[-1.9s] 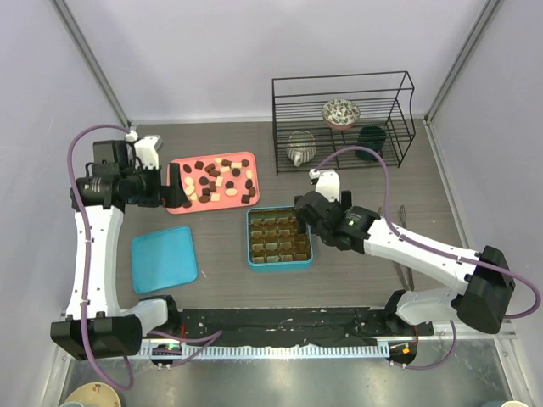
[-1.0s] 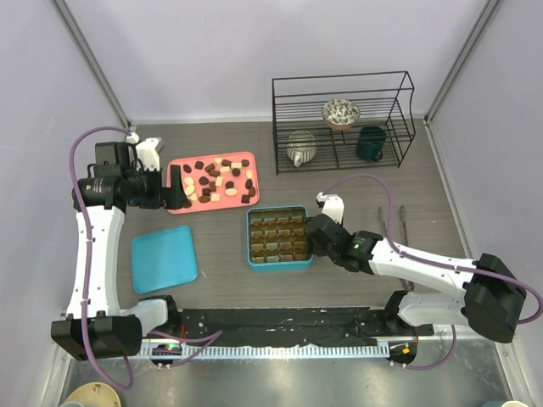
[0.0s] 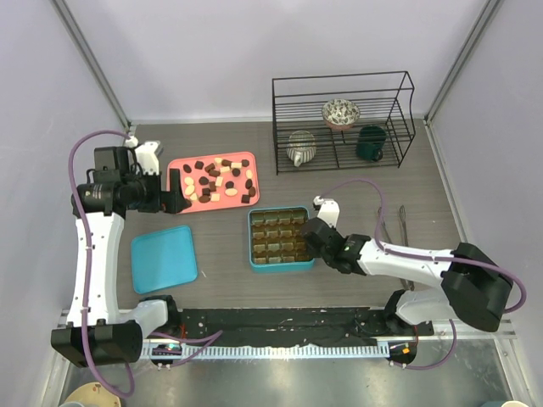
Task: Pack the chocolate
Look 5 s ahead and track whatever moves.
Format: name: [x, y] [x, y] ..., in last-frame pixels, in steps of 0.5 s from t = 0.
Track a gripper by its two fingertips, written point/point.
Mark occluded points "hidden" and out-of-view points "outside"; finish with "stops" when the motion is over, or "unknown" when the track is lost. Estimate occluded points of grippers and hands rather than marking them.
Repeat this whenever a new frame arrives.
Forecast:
blue compartment tin: [281, 239] [289, 248] [297, 257] [303, 263] stops
pink tray of chocolates: [213, 182] [213, 182] [213, 182] [213, 182] [213, 182] [213, 182] [213, 182] [213, 182] [213, 182] [219, 186] [233, 198]
brown rectangular chocolate: hidden hidden hidden hidden hidden [176, 175] [176, 175] [176, 175] [176, 175] [182, 177] [196, 189]
robot's left gripper: [156, 202]/[186, 204] [157, 207]/[187, 208] [157, 206]/[187, 208] [159, 205]/[188, 205] [153, 207]/[184, 209] [152, 211]/[183, 213] [153, 214]/[184, 216] stops
robot's right gripper: [308, 243]/[314, 243] [327, 258]/[330, 258] [330, 271]/[337, 271] [295, 215]/[311, 214] [261, 199]/[276, 196] [253, 198]/[268, 195] [255, 198]/[269, 195] [254, 194]/[267, 192] [258, 193]/[266, 191] [265, 200]/[269, 199] [282, 210]/[284, 210]

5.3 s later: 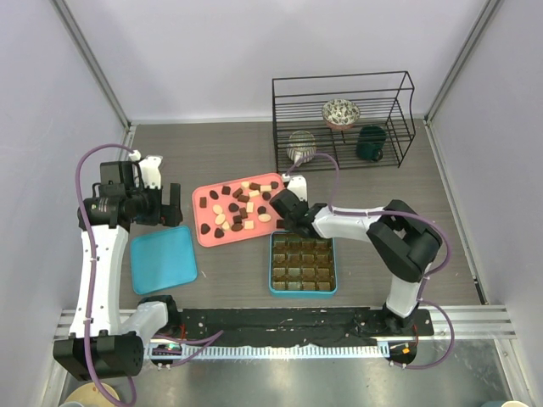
pink tray of chocolates: [240, 209] [250, 213] [269, 214] [286, 212] [293, 213] stops
brown rectangular chocolate: [203, 202] [212, 204] [232, 203] [249, 198] [257, 197] stops
robot's left gripper: [150, 214]/[182, 217] [153, 213]/[184, 217] [159, 214]/[188, 217] [162, 214]/[190, 217] [162, 212]/[191, 216] [163, 213]/[191, 217] [163, 213]/[191, 217] [163, 213]/[192, 217] [164, 209]/[192, 213] [163, 206]/[191, 212] [163, 212]/[191, 218]
robot's right gripper: [294, 220]/[297, 220] [301, 224]/[302, 224] [324, 230]/[325, 230] [341, 236]/[341, 237] [348, 233]/[361, 238] [354, 243]/[359, 245] [340, 259]/[344, 260] [346, 231]/[356, 235] [369, 218]/[392, 223] [376, 221]/[398, 226] [381, 225]/[387, 226]

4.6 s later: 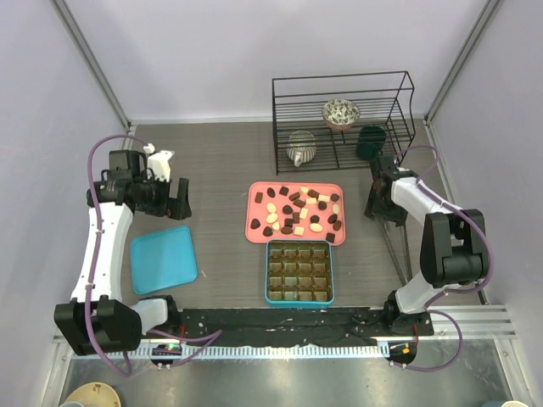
metal tongs: [398, 247] [389, 246] [377, 248] [336, 261] [314, 268] [305, 270] [305, 270] [305, 270] [305, 272] [305, 273] [307, 266]
robot's left gripper: [163, 207]/[191, 213] [163, 212]/[190, 218] [157, 212]/[186, 219] [157, 214]/[186, 220] [160, 218]/[188, 223] [162, 217]/[190, 224] [204, 217]/[225, 235] [242, 238]/[242, 273] [267, 242]/[260, 274] [276, 250]/[269, 272] [269, 262]/[268, 266]
robot's right gripper: [375, 220]/[397, 225] [382, 225]/[385, 226] [379, 218]/[380, 218] [307, 226]/[307, 225] [278, 259]/[278, 259] [266, 273]/[273, 260] [275, 231]/[296, 211] [326, 218]/[352, 218] [345, 225]/[366, 229] [356, 226]/[375, 230] [359, 226]/[378, 230]

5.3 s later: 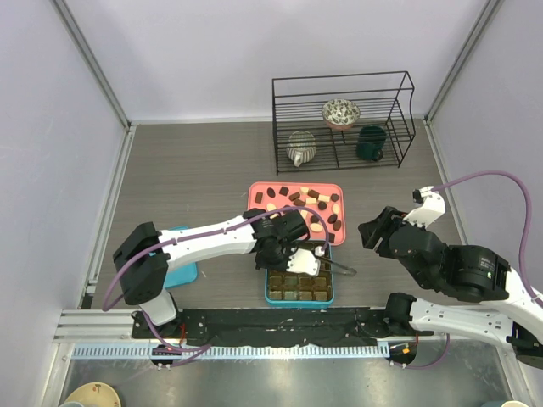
metal tongs: [310, 257] [317, 227] [326, 178] [321, 166] [312, 154] [295, 145] [292, 150] [290, 155] [290, 161] stops
robot's left gripper: [268, 265]/[268, 265] [284, 250]/[284, 251] [295, 211]/[295, 211] [297, 201]/[297, 201] [285, 200]/[285, 200] [269, 196]/[269, 196] [267, 198]/[267, 198] [265, 204]/[265, 204] [265, 209]/[265, 209] stops
robot's right gripper: [359, 226]/[379, 230] [364, 216]/[392, 222] [406, 198]/[426, 200] [322, 207]/[354, 192] [289, 204]/[315, 181] [296, 177]/[312, 158] [296, 173]/[301, 152] [295, 159]/[301, 143] [299, 151]/[299, 135] [280, 164]/[280, 152] [277, 165]/[277, 158]

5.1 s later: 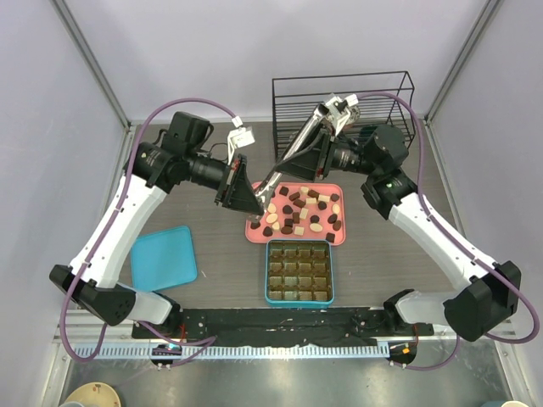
metal tongs: [289, 163] [297, 161] [304, 156] [297, 158] [289, 160] [281, 161] [273, 161] [268, 164] [268, 171] [267, 174] [267, 176]
robot's left gripper: [264, 212]/[264, 212] [268, 214]/[267, 226] [249, 196]/[255, 225] [217, 195]/[235, 223] [185, 196]/[211, 209] [186, 192]/[212, 201] [184, 189]/[210, 198] [182, 191]/[208, 201] stops
robot's right gripper: [277, 166]/[278, 159] [283, 169]/[284, 166] [291, 163]/[293, 159] [295, 162]/[298, 159] [280, 175]/[284, 173] [273, 166]/[277, 164] [265, 165]/[268, 163] [258, 169]/[263, 165] [257, 176]/[267, 170] [258, 176]/[268, 169] [258, 181]/[268, 174]

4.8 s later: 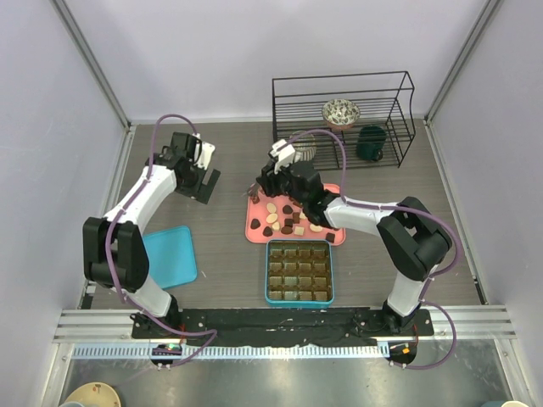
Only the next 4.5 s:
metal tongs: [266, 175] [267, 177] [270, 176] [277, 179] [288, 207] [290, 215] [290, 219] [290, 210] [279, 189] [275, 175]
brown rectangular chocolate: [255, 198] [257, 197] [258, 196] [265, 201] [271, 228] [274, 242] [276, 250] stops
robot's right gripper: [258, 179]/[268, 172] [258, 182]/[268, 176] [260, 182]/[265, 179] [268, 178]/[273, 174] [280, 214]/[285, 209] [282, 224]/[287, 219] [280, 227]/[288, 220] [283, 219]/[287, 215] [272, 192]/[276, 189] [268, 171]/[274, 168]

